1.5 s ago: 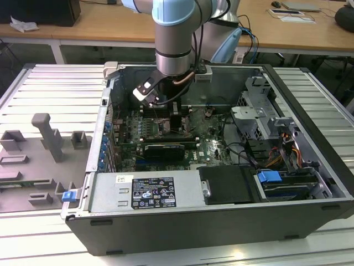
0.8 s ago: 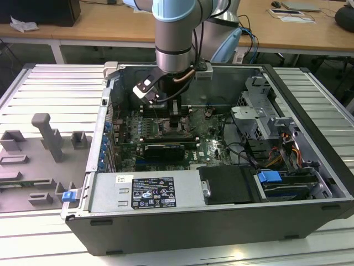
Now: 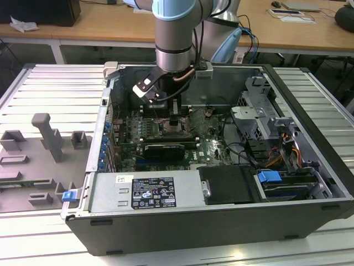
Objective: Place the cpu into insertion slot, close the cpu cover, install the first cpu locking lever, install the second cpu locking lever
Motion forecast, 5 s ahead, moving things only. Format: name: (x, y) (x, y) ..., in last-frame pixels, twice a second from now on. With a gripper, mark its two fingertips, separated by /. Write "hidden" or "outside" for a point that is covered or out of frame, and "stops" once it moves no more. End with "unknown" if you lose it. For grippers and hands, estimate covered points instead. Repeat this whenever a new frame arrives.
gripper: (174, 126)/(174, 126) (174, 125)/(174, 125) (174, 124)/(174, 123) (174, 123)/(174, 123) (175, 122)/(175, 121) (177, 122)/(177, 121) (180, 119)/(180, 118) (189, 114)/(189, 114) (192, 114)/(192, 114) (198, 114)/(197, 113) (201, 113)/(201, 113)

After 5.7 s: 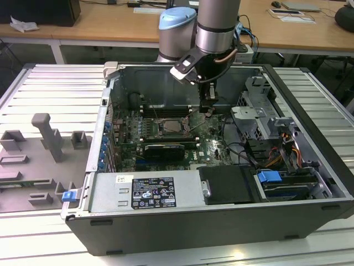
metal CPU socket cover: (194, 120) (194, 120) (194, 120) (194, 120) (194, 120) (194, 120) (192, 119) (189, 118) (187, 117) (184, 116) (181, 118)
gripper: (204, 113)/(204, 113) (207, 113)/(207, 113) (209, 114)/(209, 113) (211, 114)/(211, 114) (211, 116)/(210, 116) (209, 117)/(209, 116) (205, 117)/(205, 117) (201, 117)/(201, 117) (197, 117)/(196, 117) (192, 117)/(192, 117) (189, 118)/(189, 117)

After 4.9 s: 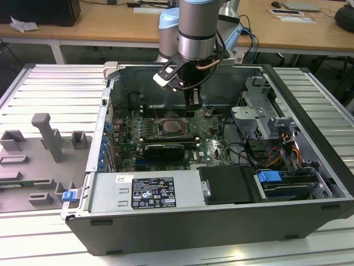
metal CPU socket cover: (182, 116) (176, 123) (173, 125) stops
gripper: (189, 118)/(189, 117) (186, 118)/(186, 118) (183, 120)/(183, 120) (178, 122)/(178, 122) (172, 125)/(172, 124) (168, 125)/(168, 125) (167, 127)/(167, 126) (167, 128)/(167, 127) (168, 128)/(168, 128) stops

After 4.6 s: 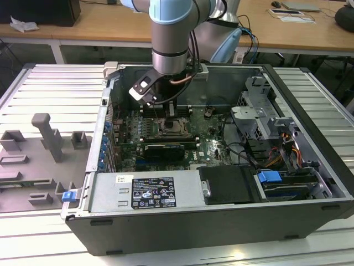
gripper: (169, 127)/(169, 126) (169, 126)/(169, 126) (171, 125)/(171, 125) (174, 125)/(174, 125) (174, 125)/(174, 125) (174, 123)/(174, 123) (174, 121)/(174, 121) (175, 113)/(175, 113) (175, 110)/(175, 110) stops

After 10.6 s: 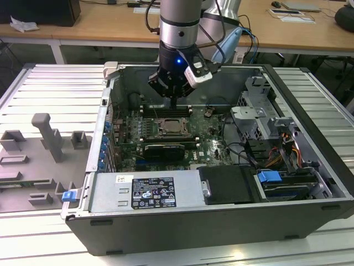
gripper: (173, 109)/(173, 109) (162, 109)/(162, 109) (154, 109)/(153, 109) (150, 110)/(149, 110) (148, 110)/(148, 110) (148, 109)/(148, 109) (148, 109)/(147, 109) (147, 109)/(147, 109) (147, 109)/(147, 109) (148, 108)/(147, 108) (150, 107)/(150, 107)

